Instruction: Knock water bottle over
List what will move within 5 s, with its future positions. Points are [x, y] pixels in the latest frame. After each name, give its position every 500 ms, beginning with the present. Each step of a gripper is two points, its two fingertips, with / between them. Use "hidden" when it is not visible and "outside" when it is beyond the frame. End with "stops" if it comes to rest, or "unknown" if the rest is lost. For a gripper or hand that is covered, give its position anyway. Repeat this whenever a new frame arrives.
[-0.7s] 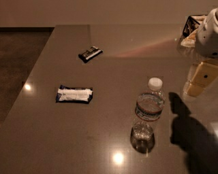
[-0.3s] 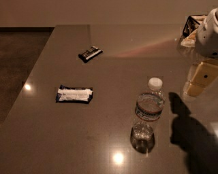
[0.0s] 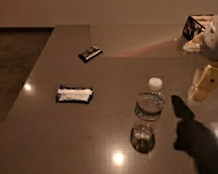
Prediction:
clear plastic water bottle: [149, 109] [149, 109] [149, 109] [149, 109] [149, 109] [149, 100] [150, 91] [153, 78] [154, 69] [153, 70] [152, 74]
robot gripper: [184, 48]/[191, 103] [187, 63]/[200, 125] [175, 71]/[190, 138] [158, 76]/[171, 138] [146, 80]/[152, 122] [146, 76]/[148, 107] [147, 72]/[145, 92] [146, 61]/[145, 79] [146, 58]/[144, 71] [143, 60]/[142, 74] [141, 64]/[140, 78]

